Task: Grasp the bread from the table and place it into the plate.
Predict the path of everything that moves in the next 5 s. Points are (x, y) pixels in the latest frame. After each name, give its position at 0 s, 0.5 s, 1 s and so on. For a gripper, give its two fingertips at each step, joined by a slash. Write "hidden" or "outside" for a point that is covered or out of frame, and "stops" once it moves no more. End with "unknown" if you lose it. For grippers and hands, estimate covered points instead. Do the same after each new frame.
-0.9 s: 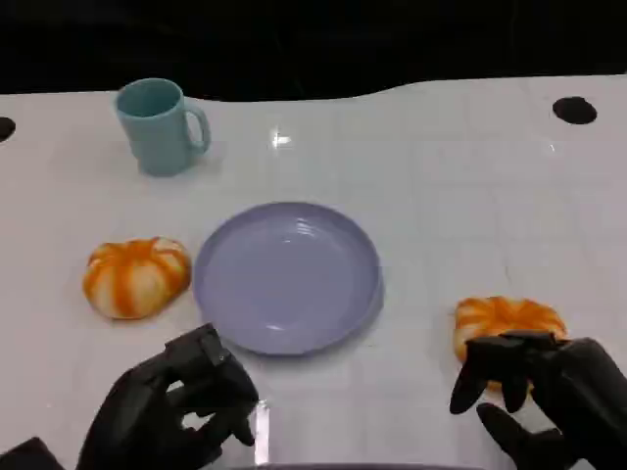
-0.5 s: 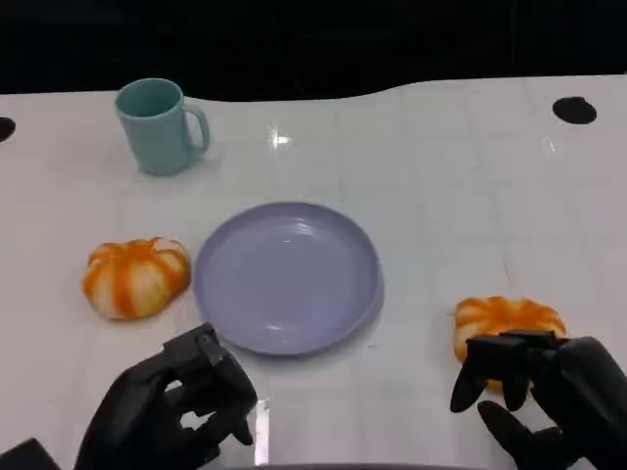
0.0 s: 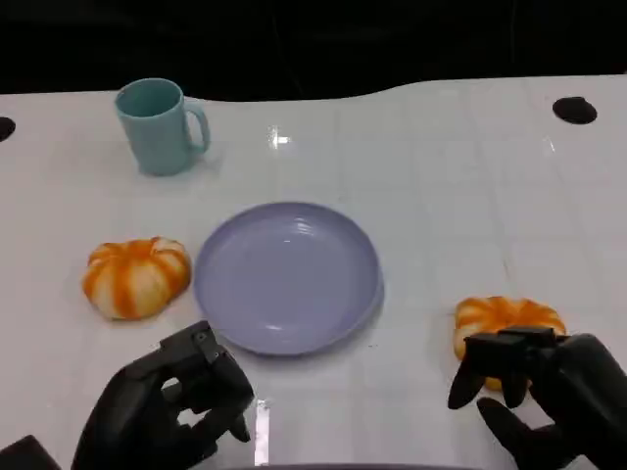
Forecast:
orange striped bread roll: (509, 343) (509, 343) (509, 343) (509, 343) (507, 341) (494, 326) (465, 299) (401, 273) (342, 255) (302, 268) (283, 283)
left gripper: (243, 401)/(247, 441) (241, 400)/(245, 440) (241, 399)/(246, 440) (242, 400)/(247, 440) (241, 399)/(246, 439) (244, 399)/(248, 439) (248, 399)/(252, 439) (256, 400)/(258, 442) (263, 402)/(265, 444) (267, 404)/(269, 445) (268, 404)/(270, 445)
right gripper: (479, 400)/(452, 407) (501, 399)/(457, 340) (510, 409)/(461, 300) (511, 412)/(464, 301) (510, 401)/(472, 312) (489, 368)/(464, 313) (459, 342)/(438, 287) (398, 318)/(378, 262) (340, 297)/(318, 242) (309, 293)/(282, 225) (324, 308)/(294, 237)

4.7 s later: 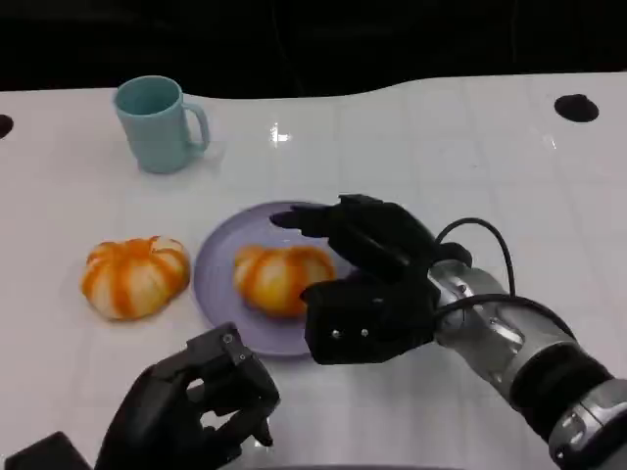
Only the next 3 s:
orange striped bread roll: (285, 280) (282, 285) (279, 290) (275, 295) stops
left gripper: (268, 404)/(270, 446) (268, 404)/(270, 445) (268, 403)/(270, 444) (268, 402)/(270, 443) (263, 402)/(265, 442) (257, 401)/(259, 442) (254, 400)/(256, 442)
right gripper: (300, 296)/(270, 218) (341, 317)/(310, 250) (381, 337)/(350, 282) (422, 358)/(390, 313) (443, 375)/(416, 348) (463, 392)/(442, 383) (475, 402)/(458, 404)

